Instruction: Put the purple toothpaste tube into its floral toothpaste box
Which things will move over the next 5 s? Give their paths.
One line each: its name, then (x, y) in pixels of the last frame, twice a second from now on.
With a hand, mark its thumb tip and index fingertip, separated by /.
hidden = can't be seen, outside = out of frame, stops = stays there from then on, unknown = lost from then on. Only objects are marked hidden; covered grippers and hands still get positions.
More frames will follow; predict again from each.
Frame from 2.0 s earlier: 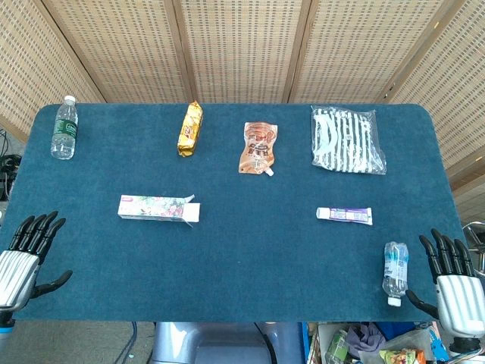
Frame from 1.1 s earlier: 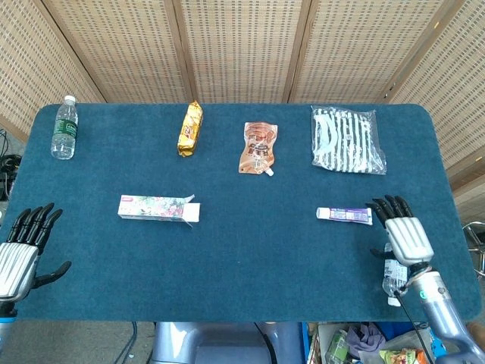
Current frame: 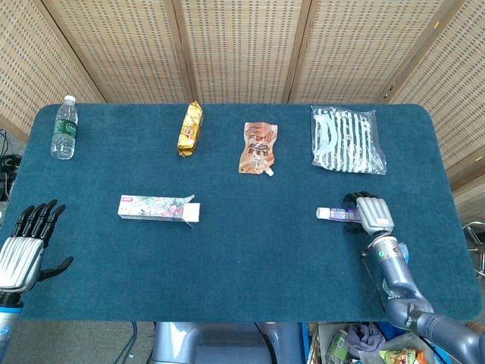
purple toothpaste tube: (344, 215) (344, 215) (344, 216) (343, 219) (341, 223) (339, 225) (339, 225) (339, 226) (337, 227) (338, 215) (338, 212)
floral toothpaste box: (158, 209) (158, 209) (158, 209) (158, 209) (158, 209) (158, 209) (158, 209) (158, 211) (186, 196) (236, 187) (254, 188)
left robot hand: (72, 258)/(64, 206) (71, 257)/(63, 205) (71, 257)/(63, 205) (79, 244)/(77, 192) (102, 228)/(111, 179) (137, 226)/(155, 184) (153, 226)/(173, 189) (154, 224)/(168, 197) (177, 209)/(195, 183) (224, 197)/(247, 172) (243, 198)/(267, 173)
right robot hand: (346, 228)/(344, 199) (349, 226)/(347, 205) (350, 225)/(349, 209) (350, 228)/(349, 211) (347, 232)/(346, 214) (346, 234)/(344, 217) (346, 234)/(345, 216) (347, 235)/(346, 218) (345, 236)/(343, 218) (346, 224)/(345, 206) (347, 222)/(346, 204)

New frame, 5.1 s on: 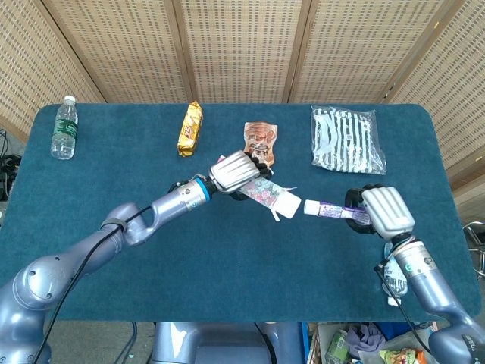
purple toothpaste tube: (338, 212) (327, 209) (324, 209) (321, 208) (316, 207) (310, 206) hidden hidden hidden hidden hidden
floral toothpaste box: (258, 188) (259, 190) (264, 191) (271, 194) (278, 195) (284, 198) (291, 201) (297, 202) (294, 193) (253, 185) (214, 198)
left robot hand: (246, 198)/(271, 174) (249, 200)/(273, 176) (255, 202)/(279, 178) (262, 205)/(286, 180) (269, 207)/(292, 180) (278, 211)/(298, 183) (287, 214)/(302, 183) (297, 215)/(304, 182) (291, 207)/(297, 173) (249, 199)/(258, 166) (209, 211)/(223, 181)
right robot hand: (347, 221)/(346, 203) (336, 218)/(336, 200) (333, 218)/(332, 200) (330, 217)/(329, 199) (327, 217)/(326, 199) (323, 216)/(320, 198) (324, 212)/(321, 183) (331, 205)/(326, 159) (377, 204)/(375, 145) (406, 212)/(408, 154) (408, 221)/(411, 166)

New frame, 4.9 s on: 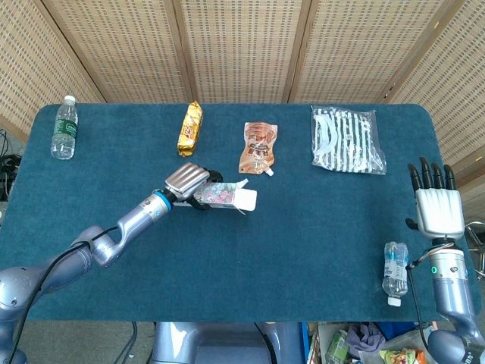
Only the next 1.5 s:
floral toothpaste box: (214, 195) (210, 209) stops
left robot hand: (209, 208)/(222, 179) (207, 222)/(227, 190) (181, 206)/(195, 161) (115, 216)/(109, 166)
right robot hand: (407, 220)/(410, 165) (411, 226)/(415, 171) (406, 230)/(411, 176) (401, 248)/(406, 195)

